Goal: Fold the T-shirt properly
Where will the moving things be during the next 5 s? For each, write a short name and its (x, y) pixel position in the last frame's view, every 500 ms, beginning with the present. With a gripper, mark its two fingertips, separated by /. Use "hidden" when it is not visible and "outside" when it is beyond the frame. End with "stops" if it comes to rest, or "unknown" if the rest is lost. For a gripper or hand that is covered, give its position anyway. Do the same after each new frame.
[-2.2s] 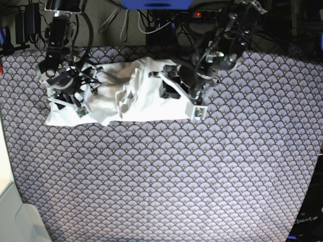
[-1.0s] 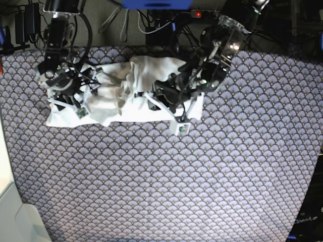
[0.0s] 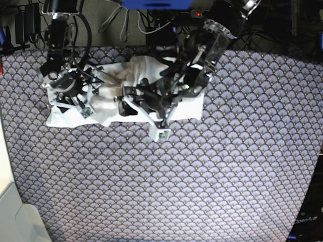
robot's left gripper: (136, 111)/(119, 110) (130, 103)/(123, 103) (130, 121)/(128, 121) (130, 122)/(127, 122) (127, 110)/(124, 110) (127, 125)/(106, 124) (181, 96)/(180, 96) (186, 93)/(185, 93) (186, 93)/(185, 93) (186, 89)/(185, 89) (187, 90)/(186, 90)
robot's right gripper: (96, 91)/(81, 102) (96, 91)/(81, 102) (96, 92)/(80, 103) (96, 92)/(80, 103) (96, 94)/(80, 105) (95, 94)/(80, 105) (89, 100)/(73, 110) (63, 103)/(46, 112) (70, 96)/(53, 101) (75, 95)/(60, 99) (68, 95)/(66, 96)

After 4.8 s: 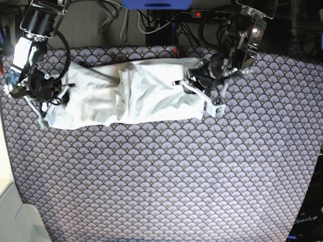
white T-shirt: (126, 94) (132, 93) (143, 94) (153, 95) (159, 95) (164, 94) (167, 92) stops
robot's left gripper: (186, 89)/(185, 90) (188, 91)/(187, 91) (188, 90)/(187, 90) (194, 94)/(193, 94) (193, 94)/(192, 95) (201, 91)/(200, 91) (219, 89)/(218, 89) (219, 79)/(218, 79) (219, 79)/(218, 79) (220, 78)/(219, 78) (221, 78)/(220, 78)
robot's right gripper: (69, 97)/(67, 97) (77, 105)/(75, 106) (110, 102)/(108, 104) (143, 113)/(141, 115) (173, 101)/(171, 103) (181, 102)/(179, 104) (200, 95)/(195, 101) (218, 83)/(210, 95) (225, 75)/(219, 93) (178, 108)/(176, 112) (135, 124)/(129, 132)

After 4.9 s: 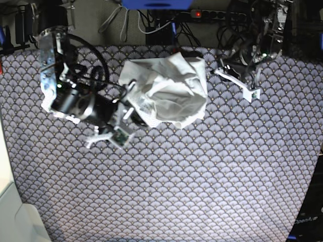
robot's left gripper: (221, 78)/(221, 78) (221, 80)/(220, 80) (221, 84)/(220, 84) (244, 88)/(243, 89) (252, 87)/(251, 87) (251, 87)/(250, 87) (251, 86)/(250, 86) (245, 85)/(244, 85) (237, 86)/(219, 97) (218, 96)/(197, 108) (204, 89)/(181, 97)
robot's right gripper: (146, 125)/(140, 133) (140, 103)/(135, 109) (178, 89)/(173, 95) (202, 79)/(198, 85) (216, 88)/(212, 95) (173, 99)/(168, 106) (179, 90)/(175, 96) (178, 93)/(174, 99) (164, 92)/(160, 98) (155, 89)/(151, 95) (148, 96)/(144, 102)

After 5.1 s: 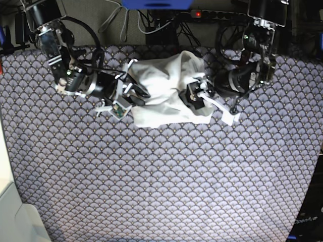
white T-shirt: (170, 91) (166, 98) (162, 104) (150, 108) (139, 111) (132, 114) (122, 110) (124, 116) stops
robot's left gripper: (202, 92)/(180, 99) (190, 95)/(186, 97) (183, 123)/(179, 123) (165, 129)/(160, 127) (149, 134)/(146, 129) (131, 136)/(130, 131) (113, 131)/(114, 127) (115, 142)/(117, 124) (112, 178)/(103, 153) (222, 188)/(200, 171) (267, 133)/(243, 121)
robot's right gripper: (148, 96)/(144, 102) (147, 92)/(142, 98) (141, 93)/(137, 98) (117, 90)/(113, 94) (67, 97)/(63, 100) (48, 92)/(43, 93) (47, 91)/(42, 93) (47, 91)/(42, 93) (47, 92)/(42, 94) (58, 98)/(53, 100) (80, 114)/(74, 117)

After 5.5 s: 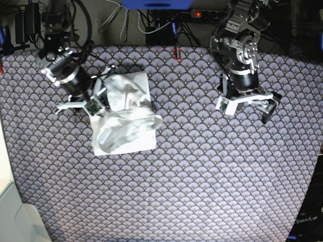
robot's left gripper: (263, 122)/(239, 109) (263, 118)/(239, 105) (267, 110)/(242, 98) (268, 103)/(243, 91) (266, 106)/(241, 94) (267, 108)/(241, 96) (266, 107)/(241, 95) (267, 108)/(241, 96) (265, 97)/(241, 85) (264, 85)/(238, 75) (253, 66)/(252, 66)
robot's right gripper: (108, 110)/(103, 114) (116, 111)/(111, 115) (121, 142)/(117, 146) (116, 154)/(112, 157) (107, 156)/(102, 160) (104, 117)/(99, 121) (107, 113)/(102, 116) (117, 115)/(111, 119) (146, 100)/(141, 103) (131, 100)/(126, 104) (87, 56)/(86, 57)

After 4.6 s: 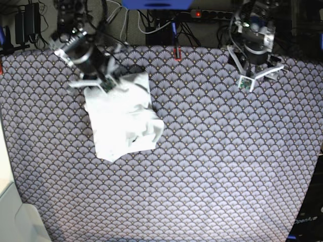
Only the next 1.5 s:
robot's left gripper: (260, 81)/(242, 74) (250, 60)/(249, 59) outside outside
robot's right gripper: (119, 85)/(114, 89) (83, 50)/(82, 51) (81, 14)/(80, 14) outside

